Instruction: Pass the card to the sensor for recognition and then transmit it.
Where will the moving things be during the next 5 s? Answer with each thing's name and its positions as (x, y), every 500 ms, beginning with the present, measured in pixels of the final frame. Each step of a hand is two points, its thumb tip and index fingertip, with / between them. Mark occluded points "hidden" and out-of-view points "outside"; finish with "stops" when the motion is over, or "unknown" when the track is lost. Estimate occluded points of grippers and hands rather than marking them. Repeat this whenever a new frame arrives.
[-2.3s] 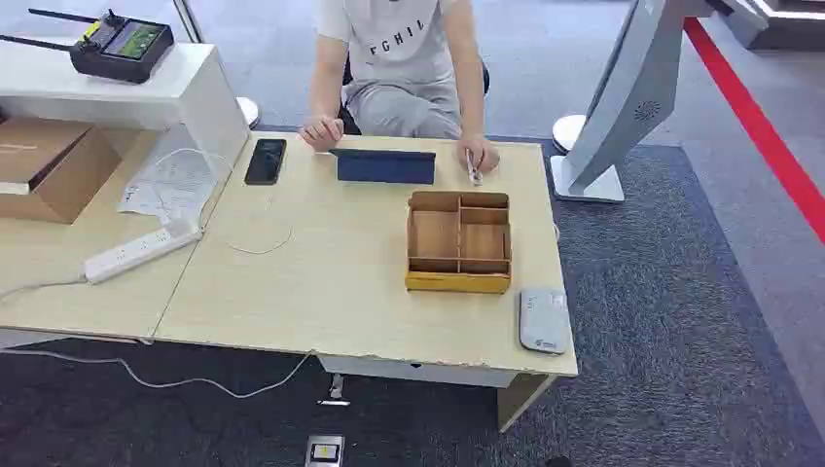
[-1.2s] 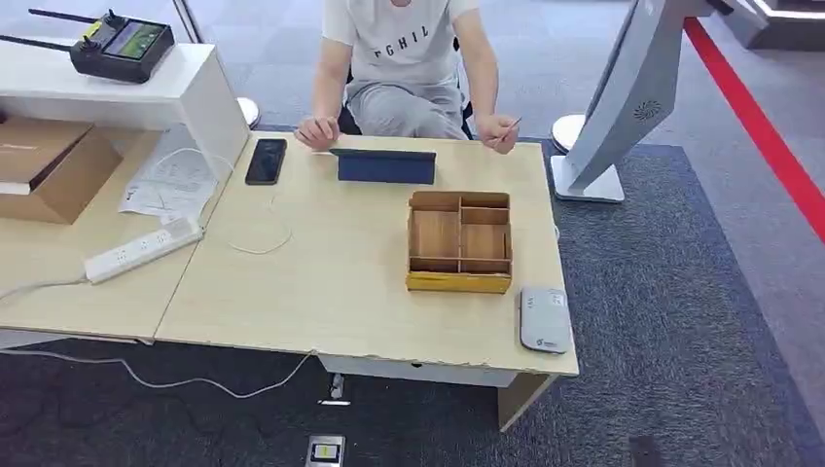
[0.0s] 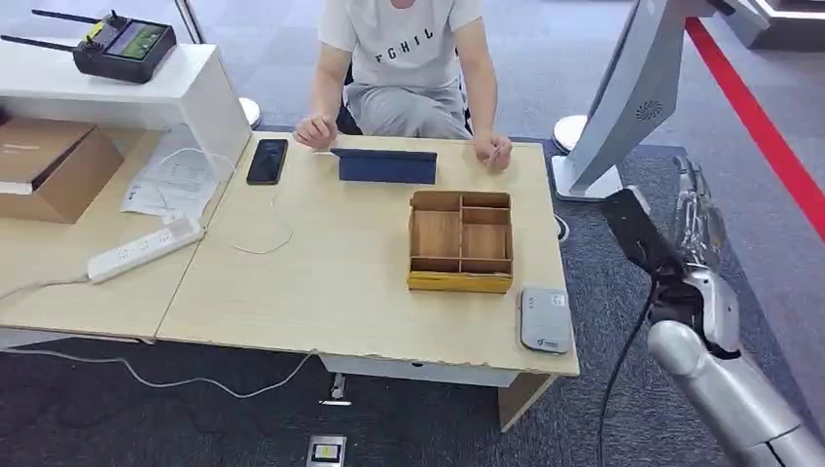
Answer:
white printed card: (494, 155) (524, 149) (553, 171) (571, 194) (578, 207) (584, 227) (585, 261) (574, 276) (561, 285) (559, 291) (553, 286)
robot hand: (648, 213)/(679, 157) (579, 207)/(614, 138) (556, 209)/(588, 139) (562, 211)/(584, 165) (566, 219)/(580, 190) (570, 240)/(579, 216) (571, 273)/(578, 251) (559, 287)/(565, 266) (547, 296)/(551, 276) (544, 302)/(549, 283) (538, 298)/(541, 279)
human hand on the right: (487, 154)/(498, 156) (522, 142)/(536, 145) (555, 160)/(569, 161) (572, 182)/(586, 183) (557, 185)/(569, 190) (517, 180)/(528, 187) (468, 171)/(479, 177) (462, 168)/(473, 173) stops

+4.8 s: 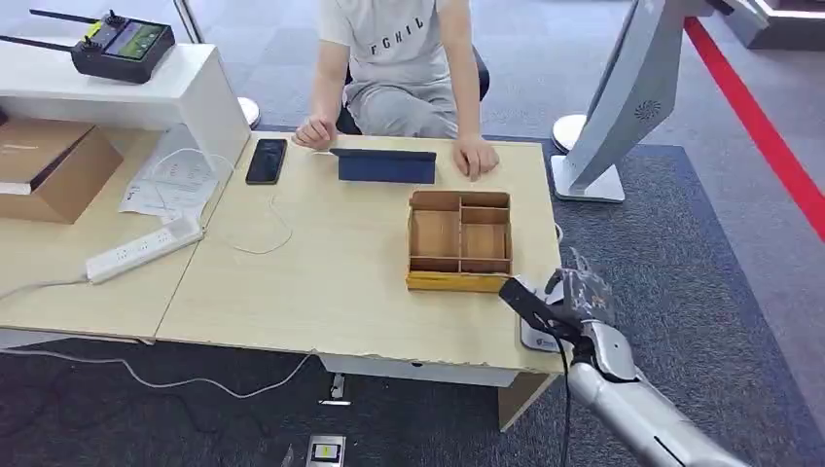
white printed card: (558, 294) (545, 275) (552, 183) (505, 176) (480, 175) (472, 162) (476, 155) (471, 160) hidden hidden hidden
robot hand: (543, 306)/(548, 286) (531, 286)/(531, 268) (540, 196)/(539, 175) (494, 193)/(493, 170) (470, 194)/(470, 170) (462, 198)/(473, 152) (470, 225)/(499, 160) (467, 283)/(504, 211) (457, 328)/(486, 240) (451, 331)/(470, 241) (445, 315)/(454, 236)
human hand on the left: (329, 135)/(318, 139) (329, 135)/(318, 139) (329, 135)/(320, 139) (326, 135)/(316, 138) (325, 134)/(315, 139) (325, 135)/(314, 139) (324, 135)/(314, 139) (324, 136)/(313, 141) (324, 139)/(313, 143) (322, 142)/(311, 147) (320, 146)/(308, 152)
human hand on the right: (462, 169)/(473, 174) (462, 169)/(473, 174) (462, 169)/(472, 174) (455, 151)/(467, 162) (449, 158)/(462, 171) (454, 153)/(465, 163) (466, 145)/(474, 151) (461, 158)/(477, 170) (457, 166)/(472, 182) stops

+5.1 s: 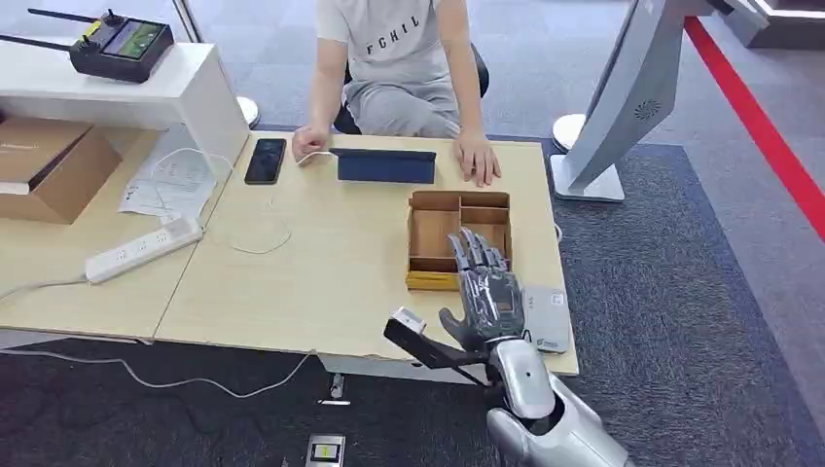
robot hand: (443, 312)/(451, 235) (450, 295)/(451, 221) (459, 293)/(457, 221) (467, 296)/(464, 227) (472, 301)/(466, 234) (469, 308)/(460, 240) (468, 311)/(457, 244) (471, 307)/(460, 242) (478, 299)/(466, 236) (484, 295)/(472, 234) (487, 289)/(475, 232)

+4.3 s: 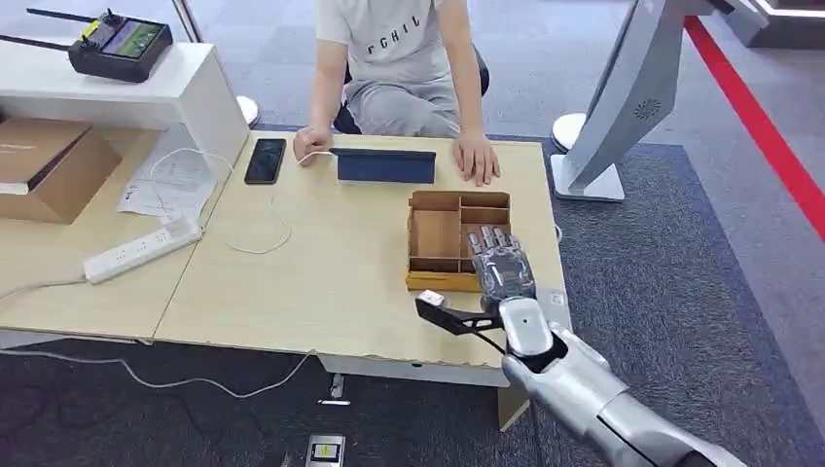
wooden compartment organizer: (459, 241) (459, 241) (459, 241) (459, 241) (460, 243) (460, 248) (460, 251) (460, 253) (463, 256) stops
robot hand: (483, 297)/(470, 235) (486, 292)/(474, 233) (489, 286)/(477, 231) (491, 281)/(481, 228) (491, 278)/(488, 225) (491, 276)/(492, 223) (489, 279)/(490, 228) (489, 283)/(490, 234) (492, 281)/(492, 234) (494, 270)/(495, 223) (494, 252)/(497, 207)

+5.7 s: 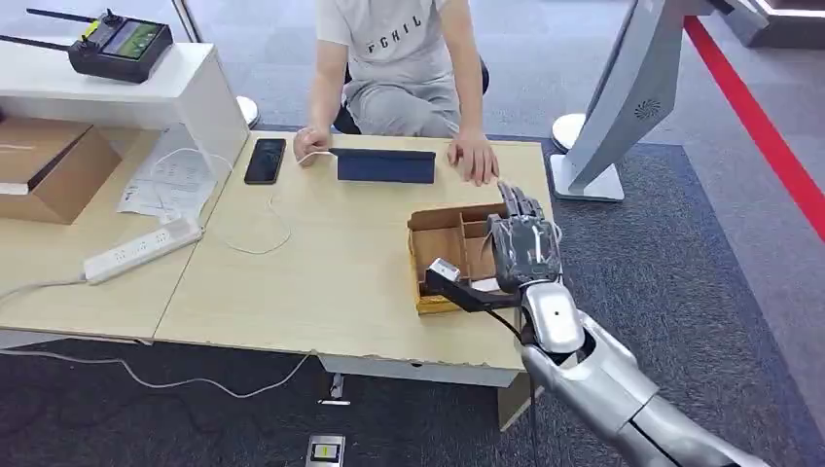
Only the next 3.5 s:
grey-brown card: (494, 240) (470, 207) (459, 186) (463, 183) hidden (469, 156) (465, 163) (470, 169)
robot hand: (494, 228)/(500, 183) (470, 193)/(475, 145) (458, 172)/(463, 120) (462, 176)/(469, 122) (462, 196)/(473, 136) (501, 223)/(519, 158) (598, 237)/(633, 182) (683, 368)/(723, 328)
human hand on the right: (452, 161)/(465, 179) (456, 149)/(467, 163) (454, 150)/(466, 161) (454, 162)/(468, 173) (462, 157)/(472, 165) (460, 149)/(470, 154) (456, 157)/(470, 163) (464, 164)/(476, 177)

